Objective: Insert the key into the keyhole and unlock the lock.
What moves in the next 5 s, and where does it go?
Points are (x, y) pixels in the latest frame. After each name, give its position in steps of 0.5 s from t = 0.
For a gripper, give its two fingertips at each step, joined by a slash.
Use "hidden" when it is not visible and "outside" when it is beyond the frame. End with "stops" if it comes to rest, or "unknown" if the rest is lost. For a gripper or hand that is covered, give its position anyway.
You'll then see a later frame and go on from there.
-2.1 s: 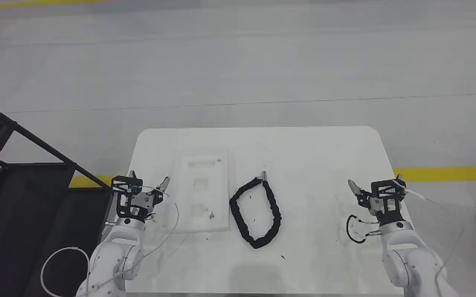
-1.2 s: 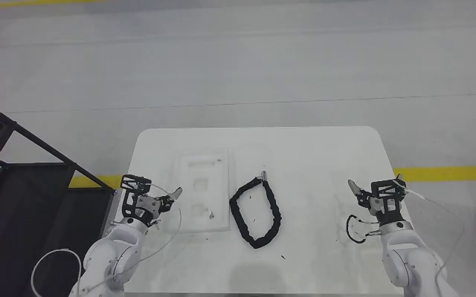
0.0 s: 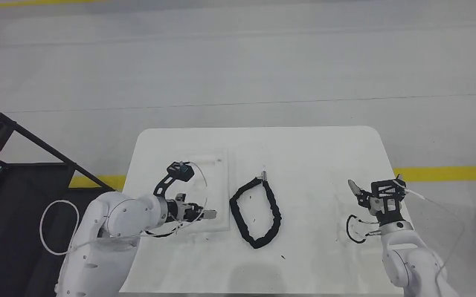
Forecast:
small silver key: hidden hidden hidden hidden hidden hidden hidden hidden hidden (184, 208) (198, 203)
white foam block: (202, 191) (202, 191) (202, 191) (202, 191) (203, 191) (193, 184) (173, 181) (171, 184) (171, 188) stops
robot's left gripper: (183, 200)/(217, 216) (190, 201)/(225, 216) (204, 207)/(219, 214) (207, 209)/(218, 214) (212, 214)/(213, 214) (201, 205)/(201, 206) (186, 207)/(187, 208) (179, 201)/(180, 201) (179, 213)/(180, 213) (177, 205)/(177, 205) (195, 206)/(195, 207)

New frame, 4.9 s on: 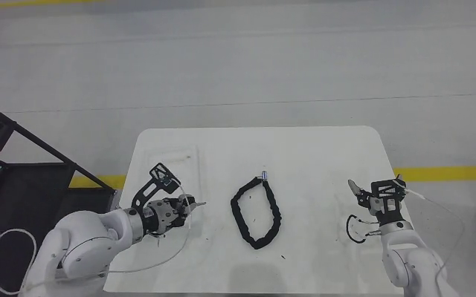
small silver key: (199, 204) (198, 198) (211, 191) (225, 201) (213, 194) (198, 184) stops
robot's left gripper: (196, 203)/(196, 204) (195, 199)/(195, 199) (208, 191)/(208, 191) (221, 201)/(221, 202) (208, 194)/(208, 195) (192, 186)/(192, 186) stops
robot's right gripper: (343, 182)/(391, 175) (343, 182)/(391, 175) (343, 182)/(391, 175) (343, 182)/(391, 175) (343, 182)/(391, 175) (345, 180)/(394, 173) (301, 169)/(349, 147) (263, 172)/(301, 144) (260, 174)/(297, 146) (255, 179)/(291, 149) (248, 193)/(281, 166)

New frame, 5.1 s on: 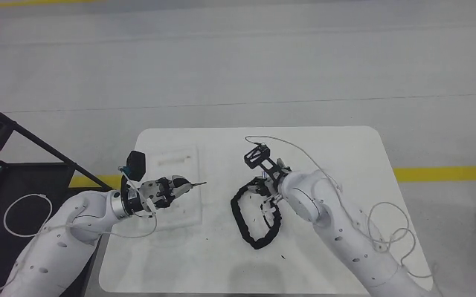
black chain lock: (257, 211) (257, 211) (257, 211) (257, 211) (254, 210) (254, 214) (250, 222) (248, 225) (248, 225) (251, 214) (256, 199)
robot's right gripper: (246, 192)/(279, 166) (245, 188)/(275, 166) (257, 189)/(270, 179) (261, 191)/(268, 185) (261, 182)/(262, 182) (262, 188)/(263, 187) (251, 195)/(251, 194) (246, 197)/(246, 197) (246, 197)/(246, 197) (236, 198)/(236, 197) (248, 183)/(247, 182)

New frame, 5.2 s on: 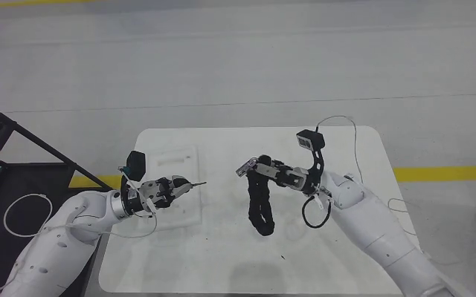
small silver key: (198, 184) (198, 184) (205, 182) (216, 178) (226, 172) (229, 165) (231, 160) (231, 160) (231, 160) (234, 158) (237, 157)
black chain lock: (258, 194) (255, 185) (256, 181) (258, 180) (260, 179) (260, 179) (259, 179) (266, 173) (266, 169) (264, 172) (262, 177)
robot's left gripper: (192, 186)/(192, 186) (192, 186)/(192, 186) (192, 186)/(192, 186) (211, 182)/(211, 183) (219, 174)/(220, 174) (225, 159)/(225, 159) (225, 159)/(225, 159) (225, 159)/(225, 159) (225, 159)/(225, 159) (225, 159)/(225, 159) (231, 156)/(231, 157)
robot's right gripper: (254, 167)/(253, 167) (251, 159)/(251, 159) (257, 154)/(257, 154) (259, 154)/(258, 154) (259, 154)/(258, 154) (259, 154)/(258, 154) (256, 154)/(256, 154) (263, 148)/(263, 148) (264, 145)/(264, 145) (261, 151)/(261, 151) (260, 155)/(259, 155)

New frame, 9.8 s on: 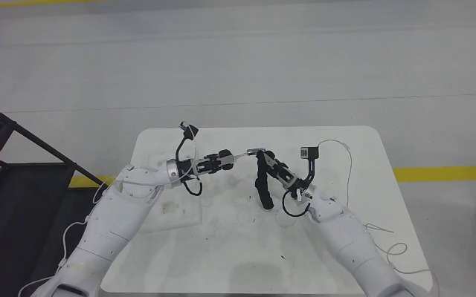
robot's left gripper: (235, 157)/(235, 157) (233, 156)/(234, 156) (229, 159)/(229, 159) (234, 162)/(234, 162) (235, 162)/(235, 162) (235, 162)/(235, 162) (235, 162)/(235, 162) (235, 161)/(236, 161) (236, 161)/(236, 161) (240, 161)/(240, 161) (245, 161)/(245, 161)

